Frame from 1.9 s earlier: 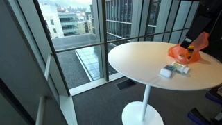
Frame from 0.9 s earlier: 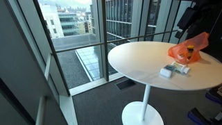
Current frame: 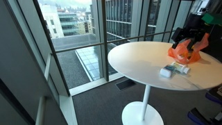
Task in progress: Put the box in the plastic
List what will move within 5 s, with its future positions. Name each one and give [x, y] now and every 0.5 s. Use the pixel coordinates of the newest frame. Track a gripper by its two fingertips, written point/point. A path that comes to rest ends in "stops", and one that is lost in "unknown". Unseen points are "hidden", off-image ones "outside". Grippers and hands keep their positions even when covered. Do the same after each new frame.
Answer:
gripper: [188, 49]/[174, 49] [183, 55]/[168, 53] [181, 56]/[166, 54] [180, 61]/[165, 59] [176, 63]/[161, 61] [174, 67]/[159, 64] [172, 68]/[158, 65] [171, 69]/[156, 65] [172, 69]/[157, 66] [173, 70]/[158, 66] [174, 71]/[159, 67]

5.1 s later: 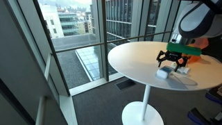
small white and teal box: [164, 72] [166, 72] [166, 69] [173, 62] [183, 55] [193, 47] [199, 44] [203, 43] [203, 43] [201, 43] [200, 42]
gripper: [174, 71]/[159, 67] [171, 71]/[161, 68] [170, 69]/[160, 66] [174, 61]/[164, 58] [186, 54]/[175, 51] [197, 49]/[186, 46] [203, 48]/[192, 44] [208, 46]/[197, 42] [208, 47]/[196, 43] [206, 46]/[196, 43] [204, 45]/[194, 42]

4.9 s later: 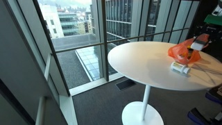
small white and teal box: [200, 42] [198, 41] [198, 41] [200, 41] [201, 43] [199, 57] stops
gripper: [204, 45]/[194, 42] [202, 45]/[193, 42] [202, 43]/[193, 40] [204, 44]/[195, 41] [206, 46]/[197, 43] [209, 47]/[196, 43] [208, 45]/[195, 41] [213, 45]/[198, 41] outside/[208, 45] outside/[211, 47] outside/[210, 48]

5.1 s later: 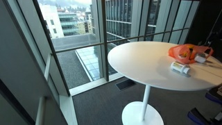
small white and teal box: [200, 57] [200, 57] [200, 57] [200, 57] [200, 57] [198, 56] [196, 55] [193, 55] [191, 54] stops
orange plastic bag: [189, 53] [189, 53] [189, 53] [189, 53] [188, 53] [188, 53] [189, 51] [189, 50] stops
gripper: outside/[210, 48] outside/[208, 49] outside/[207, 50] [216, 52]/[207, 51] [209, 51]/[208, 51] [207, 48]/[207, 47] [207, 42]/[206, 42] [207, 37]/[207, 36] [208, 33]/[207, 33] [211, 35]/[202, 32] [206, 39]/[193, 34]

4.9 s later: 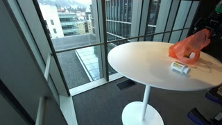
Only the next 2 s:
gripper: [207, 39]/[194, 34] [201, 42]/[188, 38] [195, 42]/[181, 40] [190, 44]/[177, 44] [189, 45]/[176, 46]

